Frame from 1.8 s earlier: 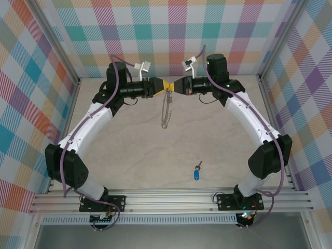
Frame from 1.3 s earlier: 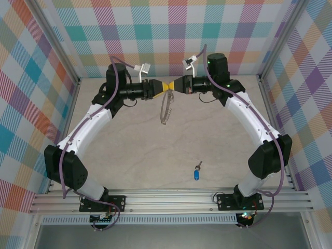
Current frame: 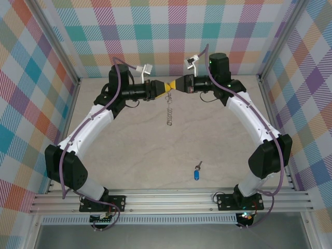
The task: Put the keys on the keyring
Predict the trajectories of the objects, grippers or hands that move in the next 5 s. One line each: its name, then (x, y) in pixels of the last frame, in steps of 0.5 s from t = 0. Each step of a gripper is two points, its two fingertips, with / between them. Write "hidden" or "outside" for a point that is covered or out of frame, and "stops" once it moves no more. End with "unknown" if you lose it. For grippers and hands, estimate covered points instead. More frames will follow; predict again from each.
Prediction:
metal key organizer with rings: (169, 107) (167, 106) (167, 104) (165, 106) (165, 108) (172, 108) (174, 101) (171, 99) (176, 96) (174, 97) (174, 98)
robot's left gripper: (168, 91)/(170, 89) (164, 87)/(167, 85) (163, 86)/(166, 84) (168, 83)/(171, 82) (169, 86)/(170, 86) (171, 89)/(171, 88) (169, 82)/(169, 82) (168, 75)/(168, 75) (170, 76)/(171, 76) stops
robot's right gripper: (170, 86)/(170, 86) (170, 86)/(170, 86) (169, 84)/(169, 84) (169, 84)/(169, 84) (170, 85)/(170, 85) (172, 85)/(174, 86) (184, 81)/(186, 84) (180, 80)/(180, 82) (176, 75)/(177, 77) (174, 78)/(174, 79) (172, 79)/(172, 79)

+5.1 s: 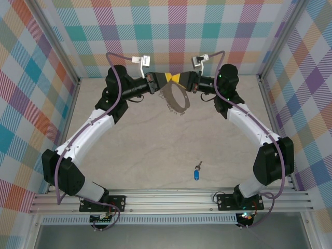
robot's left gripper: (171, 76)/(171, 76) (168, 74)/(171, 74) (166, 77)/(169, 77) (167, 77)/(169, 77) (169, 79)/(171, 78) (169, 81)/(172, 81) (171, 80)/(172, 80) (173, 80)/(174, 80) (173, 81)/(173, 81) (168, 78)/(174, 77) (170, 69)/(172, 68)
robot's right gripper: (172, 79)/(172, 79) (172, 78)/(172, 78) (172, 79)/(172, 79) (172, 79)/(172, 79) (172, 79)/(172, 79) (172, 81)/(173, 81) (174, 81)/(174, 81) (175, 80)/(176, 81) (175, 81)/(175, 81) (176, 76)/(176, 76) (178, 72)/(178, 72)

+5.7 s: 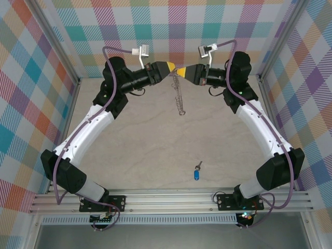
metal key organizer with rings: (178, 93) (175, 95) (176, 95) (184, 94) (188, 93) (182, 96) (187, 98) (184, 98) (185, 99) (184, 98) (182, 91)
robot's left gripper: (173, 67)/(175, 66) (177, 68)/(177, 68) (177, 69)/(178, 69) (178, 70)/(179, 70) (180, 75)/(180, 75) (180, 71)/(180, 71) (183, 73)/(183, 73) (183, 73)/(183, 73) (183, 73)/(183, 73) (183, 73)/(183, 73) (169, 63)/(173, 62)
robot's right gripper: (178, 72)/(178, 72) (178, 72)/(178, 72) (178, 72)/(178, 72) (179, 71)/(179, 71) (193, 67)/(193, 69) (191, 73)/(191, 73) (191, 72)/(191, 72) (188, 73)/(187, 73) (186, 74)/(186, 74) (186, 75)/(186, 75) (186, 67)/(186, 67)

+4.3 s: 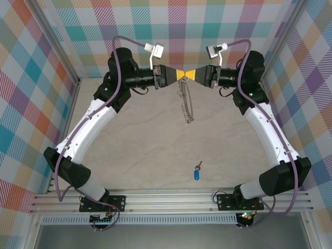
metal key organizer with rings: (186, 100) (181, 95) (183, 86) (183, 79) (183, 78) (183, 78) (182, 78) (182, 79) (181, 86) (177, 88) (171, 88)
robot's left gripper: (183, 73)/(183, 73) (176, 66)/(180, 66) (170, 61)/(172, 59) (180, 60)/(181, 59) (181, 56)/(182, 55) (181, 54)/(182, 53) (184, 54)/(184, 53) (184, 54)/(184, 54) (181, 64)/(181, 64) (173, 66)/(173, 66) (173, 67)/(173, 67)
robot's right gripper: (186, 75)/(186, 75) (186, 71)/(186, 71) (188, 57)/(188, 57) (188, 51)/(188, 51) (188, 50)/(188, 50) (188, 50)/(188, 50) (187, 50)/(187, 50) (187, 50)/(187, 50) (194, 53)/(194, 54) (196, 66)/(198, 69) (195, 71)/(197, 74)

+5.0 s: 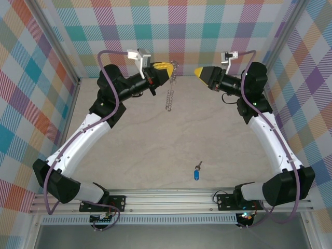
metal key organizer with rings: (171, 88) (168, 94) (171, 98) (172, 100) (167, 103) (169, 104) (171, 105) (169, 104) (172, 100) (176, 97) (176, 96)
key with blue tag: (198, 171) (198, 171) (198, 171) (198, 171) (198, 171) (198, 171) (196, 166) (189, 138) (187, 109) (186, 80) (184, 75)
robot's left gripper: (173, 67)/(173, 67) (169, 74)/(169, 74) (166, 81)/(166, 81) (168, 84)/(168, 85) (168, 85)/(168, 85) (168, 85)/(168, 85) (168, 85)/(168, 85) (168, 85)/(168, 85) (170, 75)/(170, 75) (174, 72)/(174, 72) (177, 72)/(177, 72)
robot's right gripper: (195, 71)/(197, 74) (198, 112)/(202, 118) (200, 152)/(207, 158) (198, 166)/(203, 170) (196, 167)/(201, 171) (196, 169)/(201, 172) (198, 170)/(198, 170) (190, 135)/(190, 135) (191, 86)/(191, 86) (188, 70)/(188, 70) (187, 71)/(187, 71)

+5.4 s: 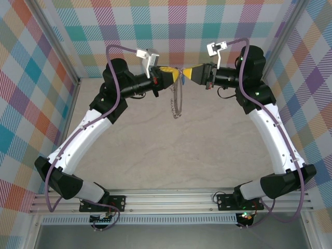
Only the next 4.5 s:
key with blue tag: (183, 76) (183, 78) (184, 79) (184, 79) (184, 79) (193, 80) (190, 75) (185, 76) (182, 78) (182, 79)
robot's right gripper: (184, 72)/(184, 72) (183, 73)/(183, 73) (183, 74)/(183, 74) (185, 73)/(185, 73) (186, 76)/(186, 76) (193, 76)/(193, 76) (192, 70)/(192, 70) (185, 71)/(185, 71) (183, 72)/(183, 72) (183, 72)/(183, 72)

